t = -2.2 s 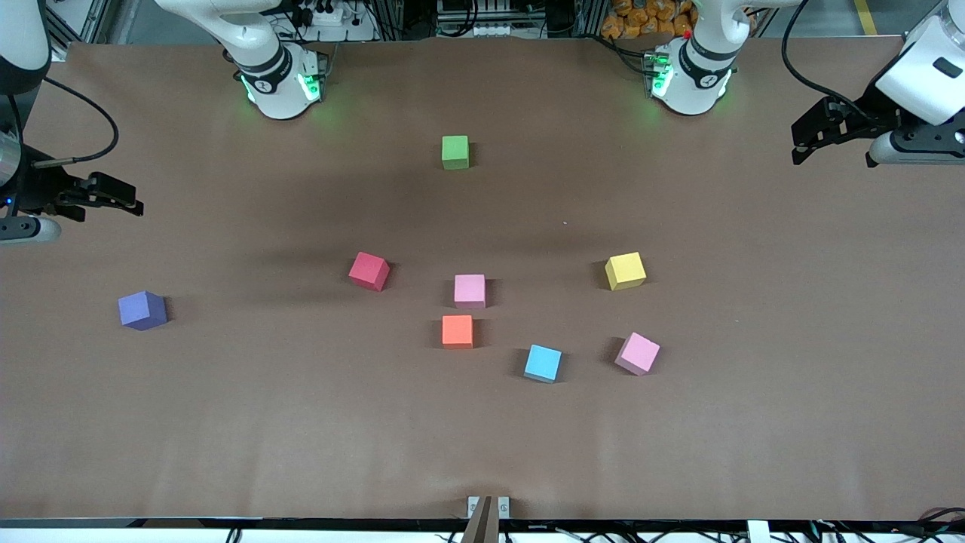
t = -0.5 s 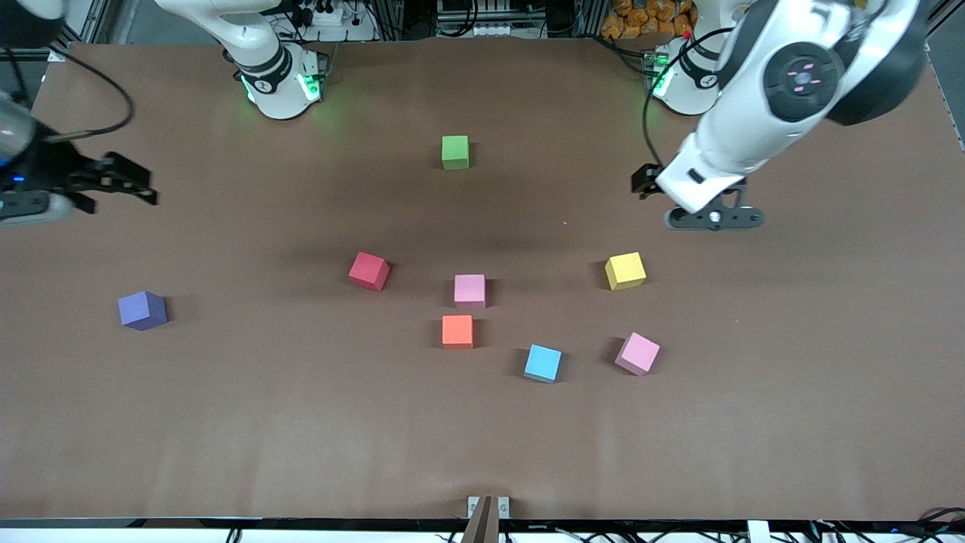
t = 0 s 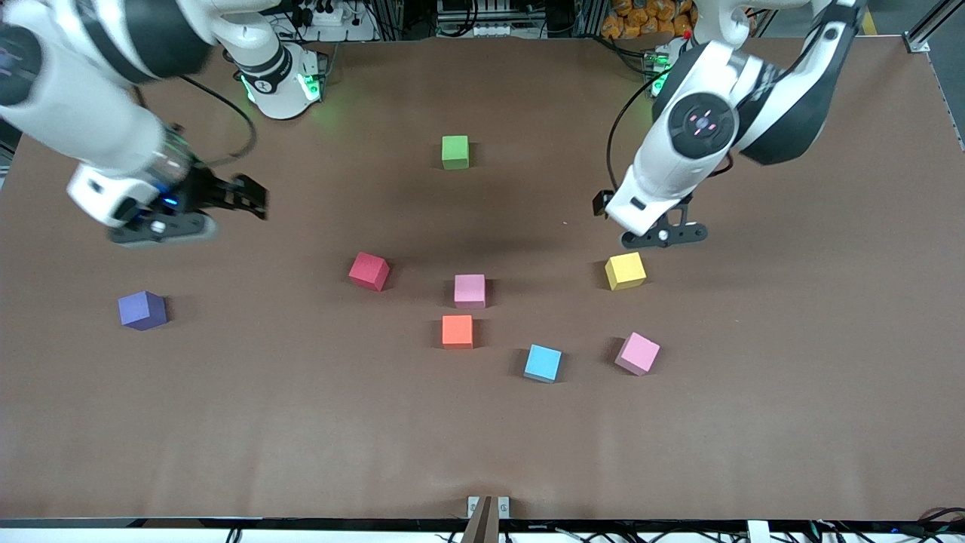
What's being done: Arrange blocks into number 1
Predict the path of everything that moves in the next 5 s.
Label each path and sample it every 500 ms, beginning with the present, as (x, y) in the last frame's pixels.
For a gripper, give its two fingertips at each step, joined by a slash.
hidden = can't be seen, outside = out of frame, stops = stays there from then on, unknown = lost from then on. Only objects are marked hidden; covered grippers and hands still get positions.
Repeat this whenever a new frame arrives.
robot's left gripper: (608, 215)/(656, 210) (610, 240)/(654, 228) (612, 252)/(652, 238) (613, 260)/(649, 244) (612, 269)/(648, 254) (606, 280)/(640, 264) (610, 281)/(640, 268) (613, 280)/(637, 270) (612, 281)/(636, 271) (618, 289)/(642, 280) (611, 294)/(636, 285)
robot's right gripper: (208, 221)/(261, 214) (278, 257)/(324, 258) (317, 276)/(359, 279) (349, 273)/(389, 280) (420, 270)/(462, 271) (446, 295)/(488, 291) (443, 305)/(484, 298) (448, 305)/(487, 299) (455, 305)/(483, 301) (441, 296)/(467, 293) (425, 246)/(449, 243)

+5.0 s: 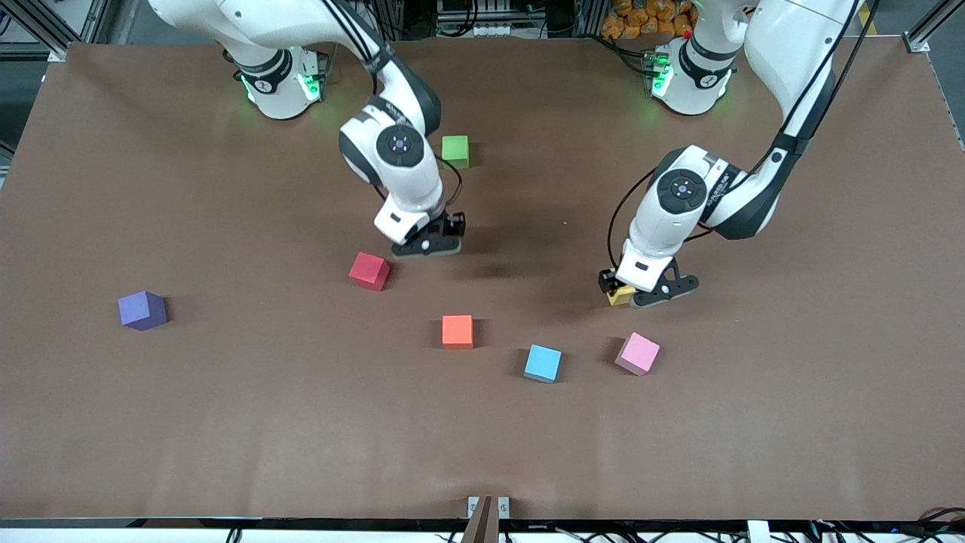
yellow block: (621, 288) (605, 282) (602, 281) (602, 281) (602, 281) (602, 281) (602, 281) (602, 282) (568, 277) (537, 273) hidden
robot's left gripper: (610, 293)/(635, 285) (594, 287)/(620, 279) (591, 285)/(617, 278) (591, 285)/(616, 278) (591, 285)/(616, 278) (590, 286)/(616, 278) (590, 286)/(615, 279) (590, 287)/(615, 279) (570, 288)/(596, 282) (497, 264)/(525, 262) (454, 233)/(481, 232)
robot's right gripper: (425, 243)/(449, 240) (434, 213)/(458, 210) (440, 203)/(463, 199) (441, 198)/(464, 194) (443, 191)/(465, 188) (442, 190)/(465, 186) (444, 189)/(466, 187) (437, 191)/(474, 187) (422, 228)/(463, 225) (351, 291)/(395, 293) (324, 291)/(366, 296)

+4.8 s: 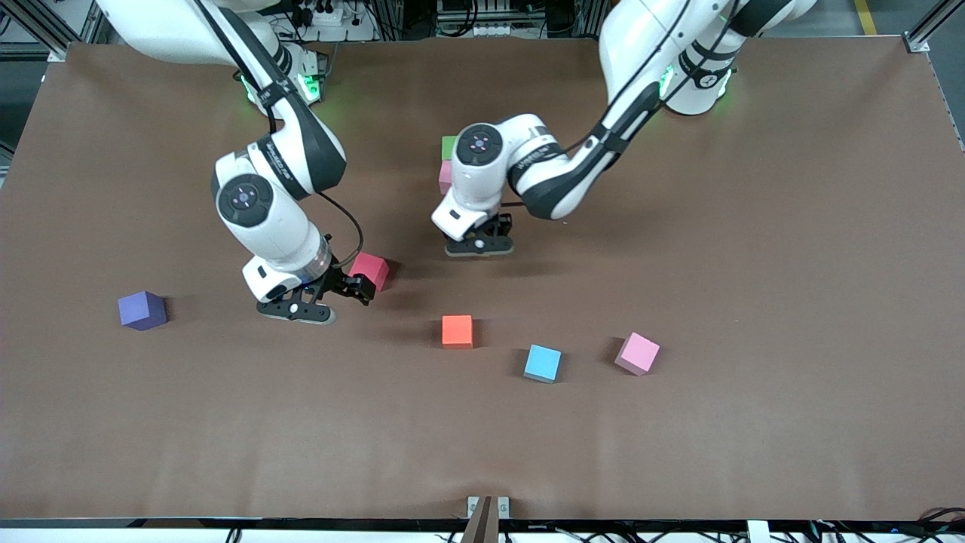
red block: (369, 271) (369, 271) (369, 271) (369, 271) (369, 271) (375, 269) (401, 267) (445, 241) (452, 236) stops
robot's left gripper: (460, 241)/(487, 240) (447, 220)/(472, 221) (440, 207)/(465, 208) (437, 198)/(461, 198) (434, 199)/(468, 197) (443, 235)/(481, 229) (494, 289)/(535, 279) (583, 342)/(626, 331) (619, 346)/(664, 347) stops
robot's right gripper: (323, 296)/(365, 301) (327, 285)/(366, 291) (332, 283)/(370, 290) (338, 279)/(374, 287) (344, 274)/(377, 283) (356, 271)/(378, 277) (384, 269)/(407, 272) (434, 244)/(457, 242) (438, 238)/(461, 236) (439, 235)/(461, 234) (443, 230)/(465, 228)

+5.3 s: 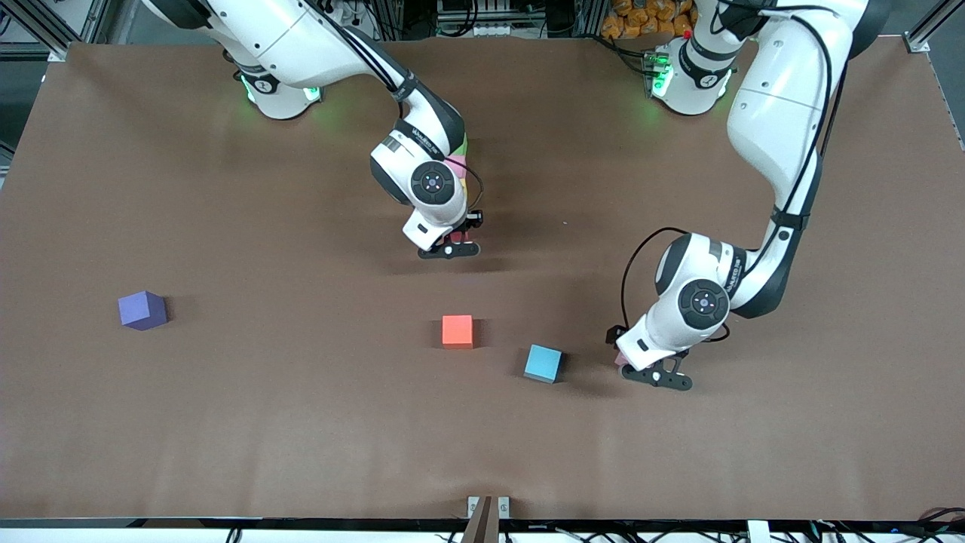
pink block: (638, 354) (628, 350) (617, 345) (606, 340) (580, 325) (565, 317) hidden hidden hidden hidden hidden
robot's left gripper: (617, 346)/(658, 354) (614, 357)/(652, 362) (616, 362)/(642, 361) (590, 352)/(615, 347) (563, 336)/(588, 329) (524, 314)/(549, 306) (472, 272)/(496, 265) (454, 267)/(478, 262) (444, 264)/(468, 259) (437, 260)/(461, 256) (433, 255)/(457, 251)
robot's right gripper: (443, 229)/(465, 227) (442, 228)/(464, 227) (442, 228)/(463, 226) (441, 228)/(463, 226) (426, 231)/(461, 229) (410, 236)/(451, 239) (287, 251)/(333, 255) (121, 227)/(170, 231) (20, 201)/(80, 203) (19, 200)/(80, 202) (31, 208)/(91, 210)

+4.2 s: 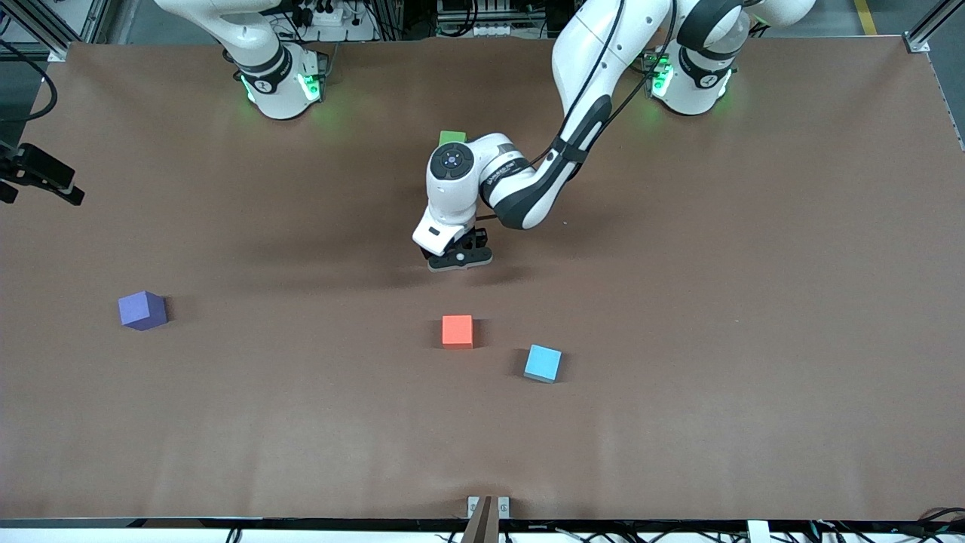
robot's left gripper: (440, 261)/(464, 257) (435, 257)/(459, 254) (433, 255)/(458, 253) (434, 264)/(473, 260) (506, 314)/(547, 298) (619, 353)/(661, 332) (698, 315)/(741, 293) (705, 261)/(757, 249) (736, 220)/(794, 213) (750, 198)/(814, 198) (752, 194)/(817, 195)
robot's right gripper: (18, 198)/(79, 200) (19, 204)/(79, 207) (29, 208)/(89, 211) (24, 207)/(83, 211) (31, 212)/(89, 215) (26, 212)/(85, 215) (25, 215)/(84, 218) (46, 230)/(106, 232) (62, 238)/(119, 239) stops

